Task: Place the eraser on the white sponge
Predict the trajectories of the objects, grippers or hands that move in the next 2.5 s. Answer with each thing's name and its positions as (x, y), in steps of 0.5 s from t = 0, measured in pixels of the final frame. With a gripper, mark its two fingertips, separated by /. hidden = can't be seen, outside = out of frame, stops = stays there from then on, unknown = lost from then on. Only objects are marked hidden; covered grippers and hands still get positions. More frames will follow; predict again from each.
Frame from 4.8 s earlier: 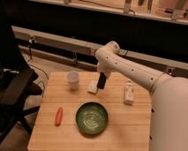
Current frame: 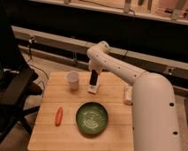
black eraser: (94, 78) (93, 78) (93, 78) (92, 79) (92, 81) (92, 82)
robot's right gripper: (95, 74)/(94, 74) (94, 74)/(93, 74) (95, 75)/(92, 74) (96, 77)/(91, 75) (100, 81)/(87, 75) (99, 81)/(86, 75)

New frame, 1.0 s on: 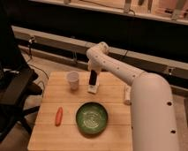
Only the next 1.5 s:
black eraser: (93, 78) (92, 79) (92, 81) (92, 82)
robot's right gripper: (95, 75)/(92, 74) (96, 77)/(91, 75) (100, 81)/(87, 75) (99, 81)/(86, 75)

